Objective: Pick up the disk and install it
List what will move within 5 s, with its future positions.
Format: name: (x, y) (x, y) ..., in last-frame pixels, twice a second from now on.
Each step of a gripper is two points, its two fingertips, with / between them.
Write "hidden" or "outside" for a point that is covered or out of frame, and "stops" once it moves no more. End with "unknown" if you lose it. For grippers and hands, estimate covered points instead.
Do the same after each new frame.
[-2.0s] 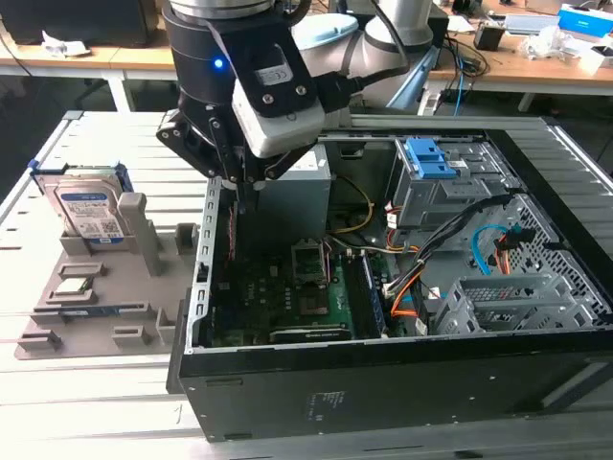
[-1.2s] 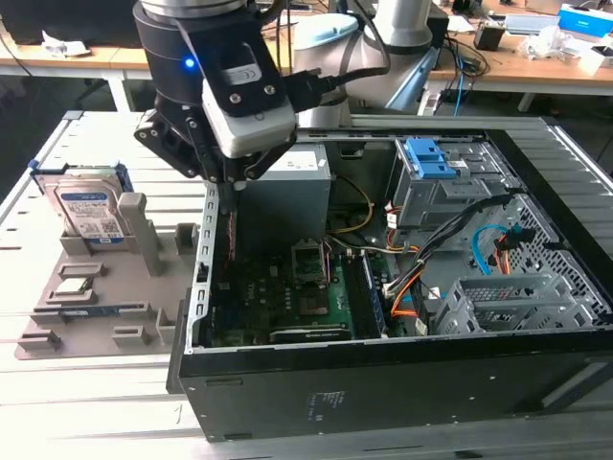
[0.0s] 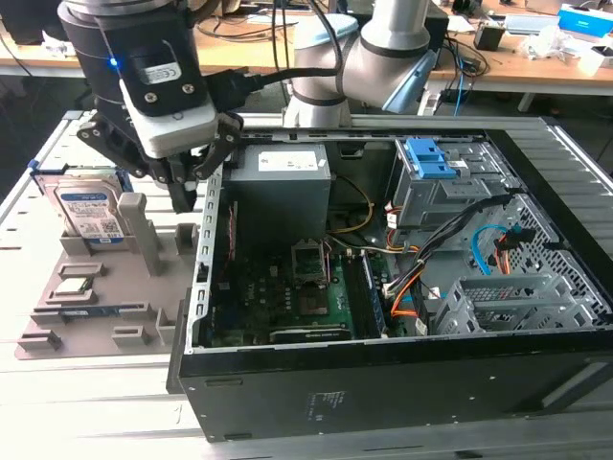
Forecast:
black two-finger gripper: (179, 213)/(189, 211) (166, 213)/(176, 211) (153, 212)/(163, 211) (140, 212)/(150, 211) (128, 213)/(139, 212) (114, 213)/(124, 212) (97, 213)/(108, 212) (81, 214)/(92, 212) (67, 214)/(78, 212) (53, 214)/(63, 212) (39, 214)/(49, 212)

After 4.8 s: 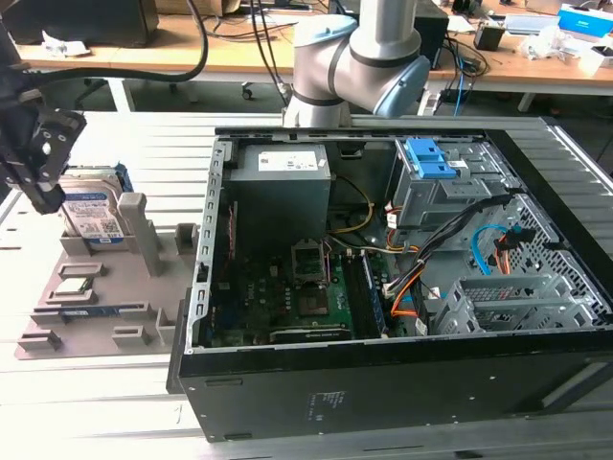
black two-finger gripper: (44, 214)/(55, 212) (30, 214)/(41, 212) (20, 214)/(31, 212) (11, 214)/(20, 212) (2, 214)/(9, 211) outside outside outside outside outside outside

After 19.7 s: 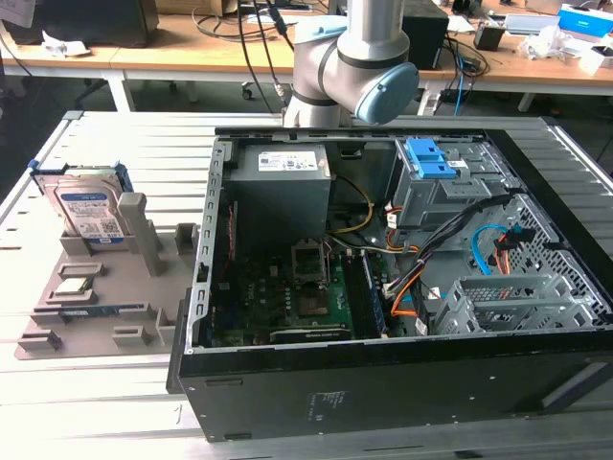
black two-finger gripper: outside outside outside (2, 157)/(31, 127) (11, 155)/(39, 126) (21, 154)/(47, 125) (29, 153)/(55, 124) (37, 151)/(62, 123) (45, 151)/(69, 122) (48, 152)/(72, 123) (51, 153)/(74, 123)

